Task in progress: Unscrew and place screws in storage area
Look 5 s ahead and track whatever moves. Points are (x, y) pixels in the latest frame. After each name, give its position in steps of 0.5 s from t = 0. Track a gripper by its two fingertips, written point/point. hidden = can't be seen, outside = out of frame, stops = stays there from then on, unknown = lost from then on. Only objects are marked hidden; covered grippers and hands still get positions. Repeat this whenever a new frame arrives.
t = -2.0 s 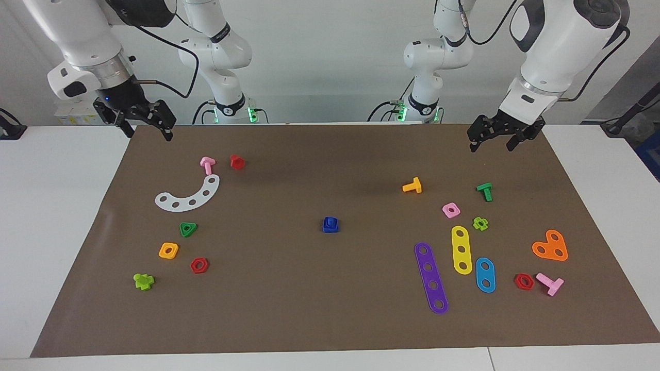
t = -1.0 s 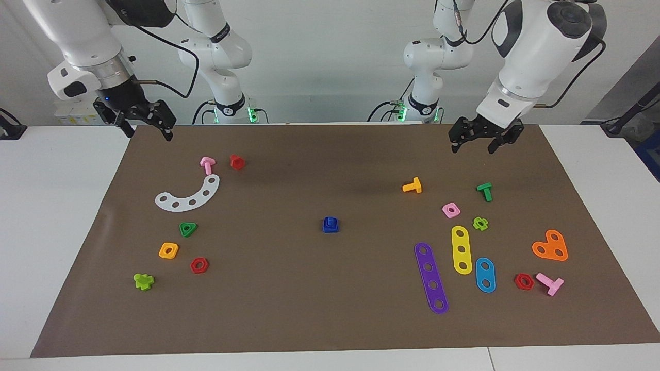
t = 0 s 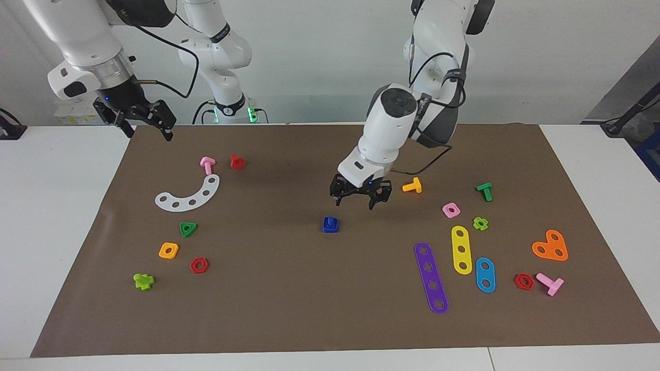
blue square nut: (330, 223) (330, 223) (330, 223) (330, 223) (330, 223) (330, 223) (331, 222) (331, 221) (333, 218) (346, 221) (387, 234)
robot's left gripper: (339, 204)/(369, 207) (325, 222)/(353, 225) (321, 222)/(347, 226) (319, 224)/(343, 227) (320, 224)/(343, 228) (322, 225)/(341, 228) (324, 226)/(339, 228) (325, 225)/(338, 227) (325, 222)/(339, 224) (333, 220)/(348, 221) (385, 238)/(400, 238)

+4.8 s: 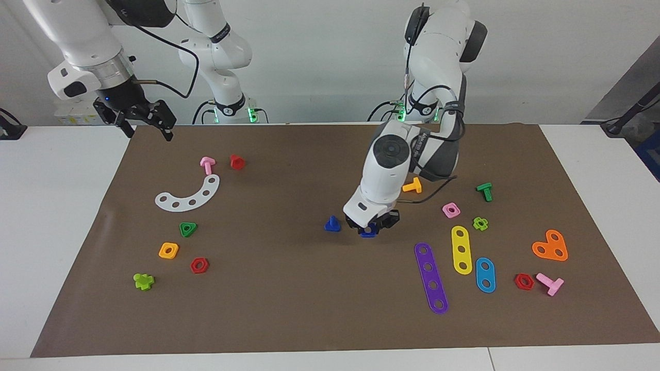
blue square nut: (368, 232) (418, 237) (422, 228) stops
robot's left gripper: (362, 232)/(377, 232) (412, 236)/(427, 238) (418, 225)/(432, 228) (414, 221)/(439, 225) (452, 208)/(483, 210) (478, 173)/(512, 174) (479, 160)/(514, 162) (477, 158)/(511, 160) stops
robot's right gripper: (131, 134)/(168, 138) (131, 134)/(168, 138) (131, 134)/(168, 138) (131, 134)/(168, 138) (131, 134)/(168, 138) (137, 137)/(174, 139) (216, 170)/(252, 171) (310, 208)/(340, 210) (326, 222)/(349, 222) (325, 224)/(342, 225) (327, 225)/(339, 225)

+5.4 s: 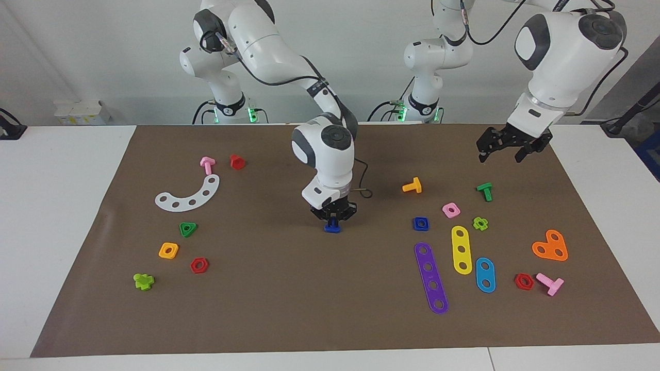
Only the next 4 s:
blue triangular-head screw: (332, 227) (287, 229) (218, 230) (208, 231) stops
robot's right gripper: (330, 226)/(335, 226) (281, 226)/(287, 227) (211, 229)/(218, 230) (204, 230)/(210, 230) (191, 226)/(213, 227) (142, 163)/(176, 168) (118, 135)/(153, 141) (119, 131)/(155, 137) (124, 133)/(161, 137)

